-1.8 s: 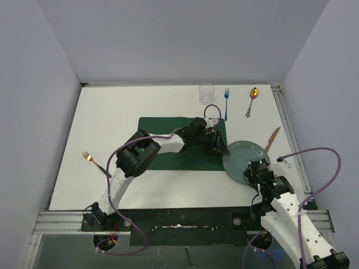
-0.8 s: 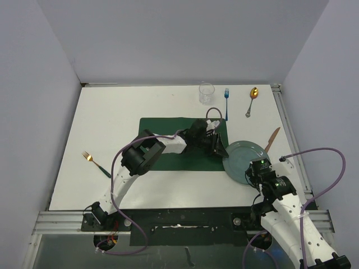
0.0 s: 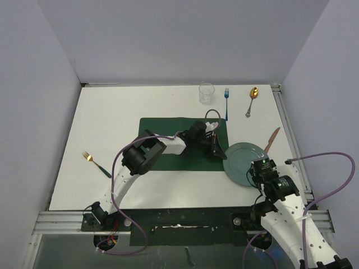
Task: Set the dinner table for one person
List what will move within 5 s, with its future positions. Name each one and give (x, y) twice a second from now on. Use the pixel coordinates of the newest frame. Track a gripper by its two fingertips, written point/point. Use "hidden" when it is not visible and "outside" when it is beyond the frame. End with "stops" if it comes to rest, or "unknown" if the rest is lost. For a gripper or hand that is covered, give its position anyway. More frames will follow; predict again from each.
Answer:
grey-blue plate: (247, 164) (243, 164) (239, 162) (228, 156) (225, 155) (225, 154) (225, 152) (224, 149) stops
dark green placemat: (183, 144) (180, 143) (177, 142) (167, 137) (165, 137) stops
robot's left gripper: (225, 158)/(226, 158) (222, 157)/(222, 157) (218, 156)/(218, 156) (206, 151)/(207, 151) (204, 150)/(205, 150) (204, 149)/(204, 149) (204, 149)/(205, 149) (203, 147)/(204, 147) stops
robot's right gripper: (255, 172)/(261, 182) (254, 174)/(255, 186) (259, 173)/(261, 185) (252, 170)/(257, 182) (248, 175)/(252, 182) (245, 166)/(247, 172) (245, 166)/(246, 173) (241, 161)/(242, 164) (240, 160)/(241, 163) (241, 163)/(243, 166) (239, 161)/(240, 164)

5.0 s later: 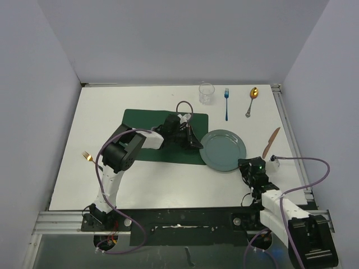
grey-blue plate: (223, 150) (220, 144) (219, 140) (218, 137) (215, 134) (203, 131) (190, 132) (178, 143) (171, 142) (158, 139) (144, 147)
dark green placemat: (163, 136) (163, 136) (162, 135) (162, 135) (161, 135) (154, 137) (144, 140) (137, 142) (135, 142) stops
robot's left gripper: (202, 147)/(203, 147) (199, 144)/(200, 144) (199, 144)/(200, 144) (199, 139)/(200, 139) (196, 137)/(197, 137) (185, 139)/(186, 139) (181, 143)/(181, 143) (186, 137)/(187, 137) (181, 133)/(181, 133) (168, 127)/(168, 126) (144, 122)/(145, 122)
robot's right gripper: (239, 161)/(241, 164) (237, 151)/(238, 155) (233, 142)/(233, 147) (232, 144)/(232, 145) (227, 134)/(228, 136) (216, 129)/(217, 130) (201, 128)/(202, 129) (192, 139)/(193, 140) (186, 142)/(187, 143) (169, 129)/(170, 130) (156, 141)/(157, 142)

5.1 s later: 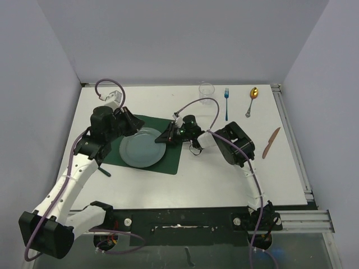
grey-blue plate: (142, 147) (136, 145) stops
robot's left gripper: (144, 122)/(144, 122) (142, 127)/(143, 127) (139, 126)/(139, 126) (140, 131)/(141, 131) (141, 130)/(142, 130) (136, 134)/(137, 134) (117, 141)/(118, 140) (110, 139)/(111, 138) (99, 144)/(100, 143) (92, 122)/(93, 121) (92, 130)/(92, 130)
robot's right gripper: (155, 141)/(156, 141) (150, 138)/(151, 138) (146, 139)/(147, 139) (147, 139)/(151, 140) (155, 134)/(160, 134) (166, 137)/(167, 137) (162, 150)/(163, 149) (172, 152)/(173, 151) (173, 152)/(174, 152) (169, 154)/(171, 154) (172, 156)/(173, 156)

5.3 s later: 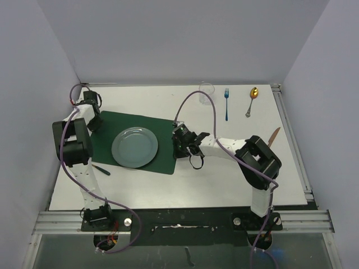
grey-blue plate: (135, 147) (142, 150) (154, 156) (164, 163) (166, 165) (166, 165) (167, 164) (175, 159) (187, 156) stops
dark green placemat: (131, 142) (140, 145) (154, 151) (165, 158) (166, 159) (166, 159) (166, 158) (171, 153) (182, 150) (185, 150) (186, 150)
robot's left gripper: (94, 132)/(94, 131) (97, 131)/(97, 131) (122, 130)/(123, 130) (133, 139)/(133, 139) (136, 144)/(137, 144) (132, 152)/(133, 152) (139, 158)/(140, 158) (147, 160)/(148, 160) (160, 160)/(161, 160) (163, 160)/(164, 160) (163, 148)/(164, 148)
robot's right gripper: (174, 156)/(175, 156) (176, 155)/(177, 155) (181, 152)/(183, 152) (193, 154)/(194, 154) (202, 165)/(203, 165) (202, 174)/(203, 174) (202, 174)/(204, 174) (212, 159)/(213, 159) (222, 150)/(223, 150) (224, 152)/(226, 152) (223, 147)/(226, 148)

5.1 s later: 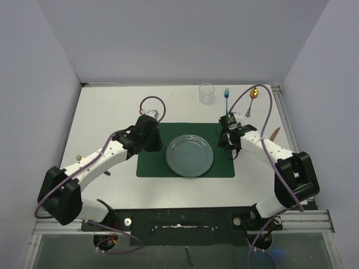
robot's left gripper: (162, 147)/(163, 147) (165, 150)/(166, 149) (166, 148)/(166, 147) (163, 156)/(163, 153) (158, 156)/(161, 153) (158, 162)/(161, 159) (162, 161)/(164, 158) (167, 156)/(169, 154) (169, 156)/(170, 154) (170, 155)/(170, 154) (168, 152)/(168, 151)
robot's right gripper: (221, 146)/(225, 147) (220, 149)/(226, 151) (221, 155)/(222, 157) (215, 152)/(216, 153) (215, 150)/(216, 151) (215, 151)/(216, 152) (213, 154)/(214, 155) (208, 155)/(210, 157) (209, 154)/(210, 156) (209, 154)/(210, 155) (206, 149)/(207, 150)

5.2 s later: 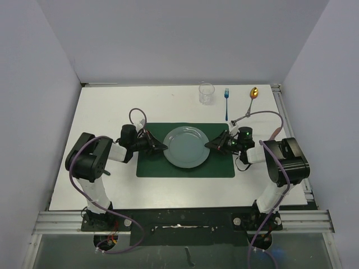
robot's left gripper: (167, 148)/(168, 147) (166, 147)/(166, 146) (166, 148)/(166, 148) (166, 151)/(166, 150) (166, 152)/(167, 152) (165, 153)/(169, 152) (164, 156)/(168, 155) (160, 157)/(164, 156) (157, 155)/(161, 154) (143, 137)/(148, 135) (142, 158)/(145, 156)
robot's right gripper: (205, 145)/(206, 146) (203, 144)/(204, 145) (203, 144)/(204, 145) (203, 144)/(204, 145) (203, 145)/(205, 146) (204, 145)/(205, 146) (204, 145)/(206, 146) (206, 145)/(209, 147) (213, 143)/(216, 145) (224, 130)/(227, 131) (223, 141)/(224, 142)

